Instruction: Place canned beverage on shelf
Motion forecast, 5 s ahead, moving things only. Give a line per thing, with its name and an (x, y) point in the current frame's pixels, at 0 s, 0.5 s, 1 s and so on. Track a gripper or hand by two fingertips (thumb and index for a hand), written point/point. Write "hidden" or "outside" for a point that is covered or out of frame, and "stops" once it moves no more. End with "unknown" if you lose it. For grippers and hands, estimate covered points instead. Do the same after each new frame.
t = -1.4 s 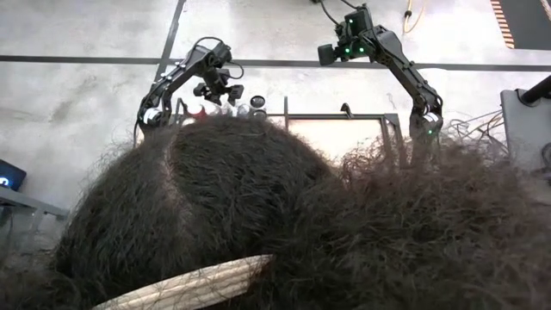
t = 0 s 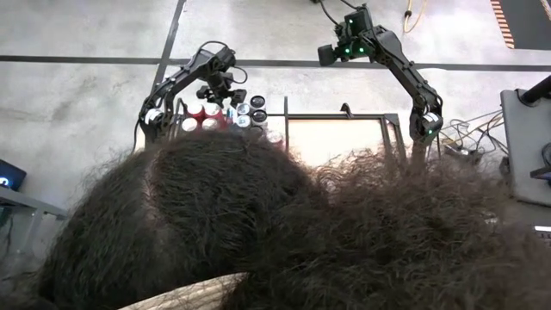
hand on the right: outside outside outside outside outside outside outside outside (359, 275)/(374, 265) (360, 290)/(376, 281) (360, 290)/(376, 281)
robot's right gripper: (322, 55)/(331, 52) (322, 55)/(331, 52) (322, 55)/(331, 52) (322, 55)/(331, 52) (322, 55)/(331, 52) (322, 55)/(331, 52) (322, 55)/(331, 53) (324, 55)/(333, 55) (329, 73)/(339, 74) (331, 77)/(341, 78) (331, 77)/(341, 78)

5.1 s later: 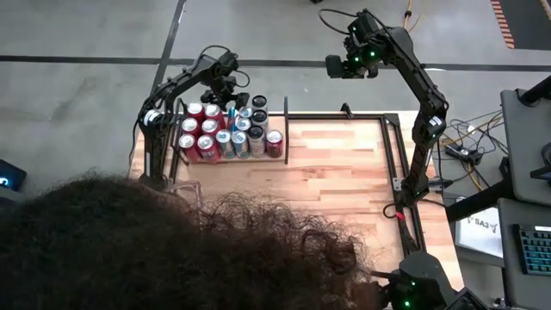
robot's left gripper: (227, 112)/(241, 114) (226, 112)/(240, 114) (227, 112)/(240, 114) (229, 112)/(239, 113) (229, 110)/(239, 112) (228, 108)/(239, 109) (228, 106)/(238, 108) (228, 105)/(238, 106) (228, 103)/(238, 104) stops
robot's right gripper: (331, 77)/(341, 78) (332, 77)/(341, 77) (332, 77)/(342, 77) (332, 77)/(342, 77) (332, 77)/(342, 77) (332, 77)/(342, 77) (332, 77)/(342, 77) (332, 77)/(341, 77) (332, 77)/(341, 77) (330, 75)/(339, 75) (291, 57)/(296, 59)

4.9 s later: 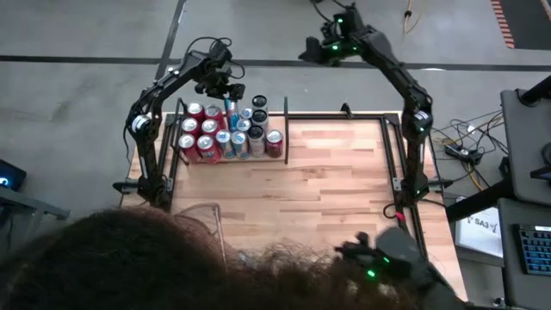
slim blue and silver can: (232, 110) (232, 108) (233, 105) (232, 100) (229, 89) (231, 76) (242, 84) (246, 90) (248, 95) (248, 102) (248, 110)
robot's left gripper: (226, 99)/(236, 101) (227, 99)/(238, 101) (227, 89)/(237, 92) (227, 85)/(237, 89) (220, 69)/(230, 73) (218, 57)/(229, 63) (230, 65)/(242, 73) (236, 69)/(248, 77) (240, 73)/(252, 81) (240, 81)/(252, 89) (239, 81)/(250, 90)
robot's right gripper: (299, 58)/(305, 60) (285, 61)/(289, 62) (284, 61)/(288, 61) (284, 61)/(288, 61) (279, 55)/(282, 55) (260, 74)/(262, 70) (257, 95)/(255, 87) (256, 100)/(254, 93) (256, 104)/(253, 96) (260, 105)/(257, 98) (281, 97)/(278, 92)

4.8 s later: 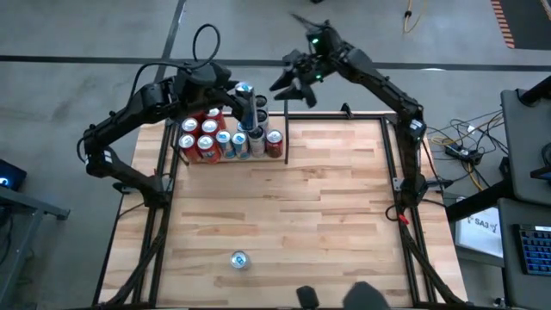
slim blue and silver can: (247, 107) (250, 115) (254, 124) (259, 133) (266, 141) (274, 144) (282, 143) (284, 163) (283, 171) stops
robot's left gripper: (239, 83)/(250, 92) (241, 75)/(252, 86) (249, 95)/(257, 109) (252, 110)/(259, 126) (264, 121)/(271, 136) (266, 125)/(273, 141) (244, 118)/(252, 139) (247, 152)/(252, 169) (262, 159)/(267, 179) (278, 160)/(285, 184) (285, 161)/(291, 177)
robot's right gripper: (274, 99)/(270, 91) (279, 112)/(279, 112) (292, 137)/(292, 137) (288, 152)/(289, 142) (268, 163)/(271, 139) (258, 157)/(261, 142) (273, 157)/(274, 143) (276, 181)/(276, 168) stops

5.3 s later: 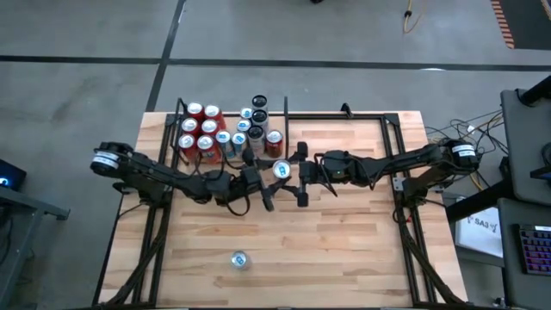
slim blue and silver can: (282, 172) (241, 159) (219, 151) (197, 142) (189, 139) (199, 148) (215, 159) (222, 163) (224, 161) (223, 158) (223, 155)
robot's left gripper: (284, 161)/(290, 175) (241, 144)/(251, 154) (205, 130)/(217, 139) (188, 122)/(200, 131) (184, 121)/(196, 130) (194, 131)/(205, 139) (214, 148)/(224, 155) (221, 154)/(231, 160) (222, 150)/(233, 155) (221, 146)/(233, 150) (220, 143)/(231, 146)
robot's right gripper: (272, 185)/(273, 166) (271, 173)/(272, 156) (251, 148)/(252, 144) (231, 136)/(231, 135) (222, 131)/(223, 131) (229, 125)/(229, 125) (241, 109)/(241, 109) (250, 113)/(250, 113) stops

